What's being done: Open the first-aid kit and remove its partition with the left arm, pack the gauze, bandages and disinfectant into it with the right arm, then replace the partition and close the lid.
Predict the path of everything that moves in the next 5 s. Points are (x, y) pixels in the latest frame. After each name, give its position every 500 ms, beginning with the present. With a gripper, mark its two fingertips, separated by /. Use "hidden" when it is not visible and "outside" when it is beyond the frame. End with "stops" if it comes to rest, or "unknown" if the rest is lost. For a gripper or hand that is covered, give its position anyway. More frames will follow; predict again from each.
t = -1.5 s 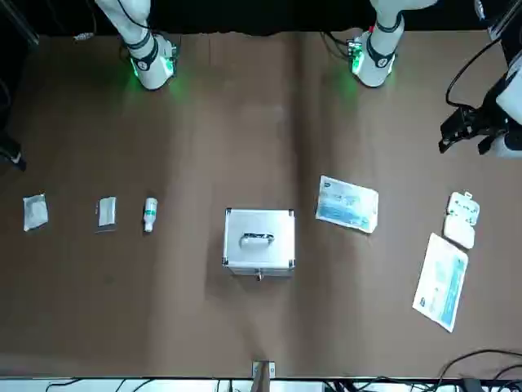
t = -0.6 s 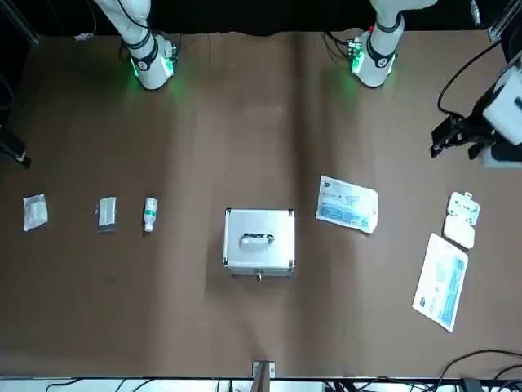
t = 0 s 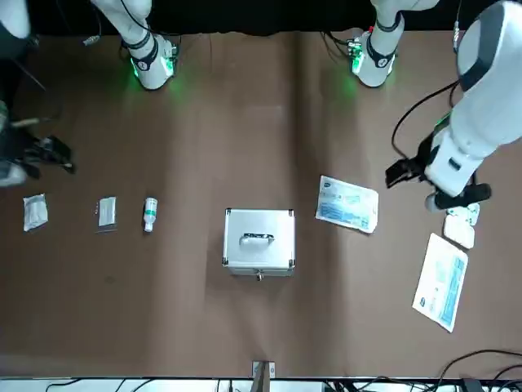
left gripper: (73, 171)/(69, 167) (118, 202)/(114, 200) (163, 232)/(159, 234) (200, 258)/(197, 263) (211, 267)/(207, 274) (222, 274)/(216, 284) (221, 249)/(229, 279) (224, 245)/(231, 276) stops
right gripper: (387, 185)/(391, 187) (356, 205)/(361, 208) (325, 226)/(331, 230) (300, 244)/(306, 248) (293, 250)/(300, 253) (285, 255)/(293, 257) (274, 251)/(283, 253) (267, 249)/(275, 252) (263, 247)/(270, 249) stops

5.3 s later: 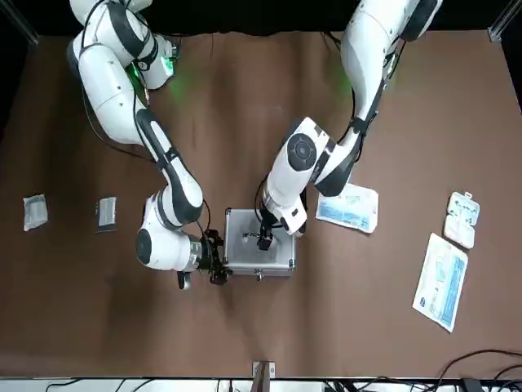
silver first-aid case with hinged lid: (259, 243) (259, 243) (259, 243) (259, 243) (259, 240) (259, 239) (259, 237) (259, 236) (259, 234) stops
right gripper: (259, 248)/(267, 250) (260, 246)/(267, 248) (261, 244)/(268, 245) (263, 241)/(269, 243) (261, 231)/(268, 233) (260, 220)/(267, 222) (259, 212)/(266, 213) (258, 204)/(265, 206) (257, 200)/(264, 201) (256, 195)/(262, 197) (254, 189)/(260, 191)

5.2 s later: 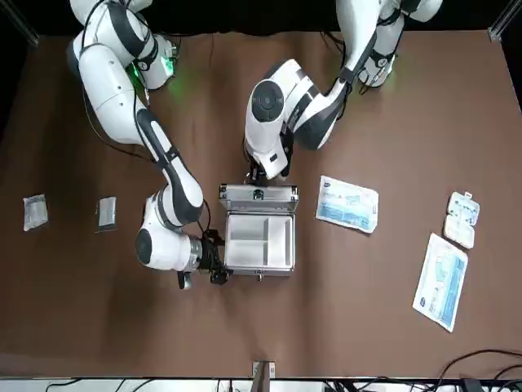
left gripper: (224, 242)/(232, 273) (224, 242)/(232, 273) (224, 242)/(232, 273) (224, 242)/(231, 273) (221, 252)/(225, 283) (187, 257)/(193, 289) (152, 245)/(154, 265) (116, 233)/(114, 240) (99, 223)/(97, 230) (84, 214)/(83, 221) (79, 207)/(78, 214)
right gripper: (253, 187)/(259, 189) (254, 176)/(260, 178) (248, 151)/(253, 153) (260, 139)/(265, 141) (277, 161)/(282, 164) (277, 198)/(282, 201) (276, 212)/(281, 215) (276, 225)/(281, 227) (270, 230)/(276, 233) (265, 236)/(271, 237) (261, 238)/(269, 239)

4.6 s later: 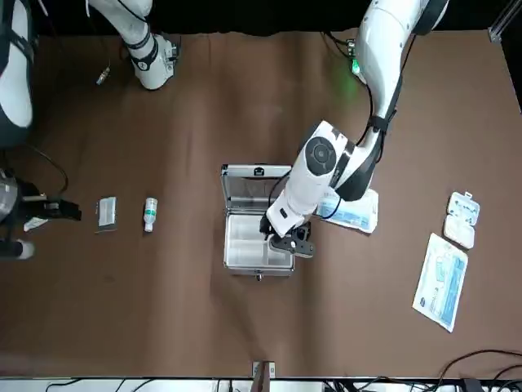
left gripper: (81, 212)/(80, 219) (79, 206)/(78, 212) (77, 200)/(75, 205) (76, 194)/(75, 200) (95, 202)/(93, 208) (113, 209)/(112, 216) (133, 216)/(132, 223) (154, 221)/(148, 226) (158, 217)/(144, 220) (159, 214)/(143, 216) (156, 214)/(145, 215)

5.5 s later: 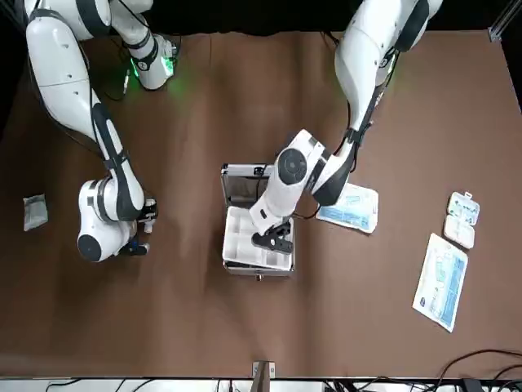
white plastic partition tray: (259, 238) (259, 238) (281, 251) (328, 274) (369, 282) (365, 294) (360, 302) (356, 304) (352, 305) stops
small white disinfectant bottle: (149, 216) (153, 226) (172, 242) (221, 230) (241, 227) (241, 232) (243, 237) (245, 241) (248, 246) stops
left gripper: (155, 216)/(144, 216) (160, 220)/(148, 222) (181, 233)/(174, 238) (231, 219)/(223, 224) (252, 214)/(240, 218) (251, 221)/(239, 224) (243, 227)/(233, 230) (224, 234)/(217, 238) (205, 240)/(201, 246) (161, 229)/(157, 235) (117, 218)/(112, 224)
right gripper: (263, 235)/(268, 236) (264, 234)/(269, 235) (286, 247)/(291, 247) (335, 269)/(340, 270) (376, 278)/(381, 278) (370, 289)/(375, 291) (366, 297)/(371, 298) (364, 297)/(370, 299) (362, 297)/(368, 300) (390, 248)/(396, 250) (419, 199)/(424, 200)

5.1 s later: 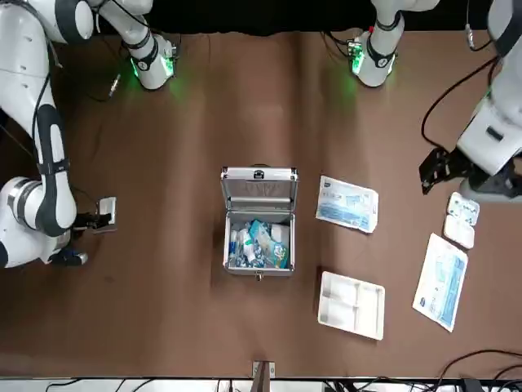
white bandage roll in clear wrapper: (107, 213) (107, 213) (107, 213) (107, 213) (107, 213) (107, 213) (106, 213) (104, 214) (103, 215) (118, 216) (139, 218)
left gripper: (111, 216)/(106, 222) (116, 212)/(101, 217) (117, 211)/(99, 215) (117, 212)/(98, 215) (117, 212)/(98, 215) (116, 212)/(99, 215) (112, 214)/(101, 215) (109, 214)/(101, 216) (108, 214)/(100, 216) (123, 215)/(116, 219) (144, 216)/(137, 222)
right gripper: (423, 192)/(428, 194) (435, 183)/(440, 184) (441, 182)/(446, 184) (445, 186)/(450, 188) (451, 189)/(456, 191) (453, 189)/(458, 191) (451, 190)/(456, 192) (446, 191)/(451, 192) (441, 192)/(446, 194) (439, 197)/(444, 198) (438, 201)/(443, 202)

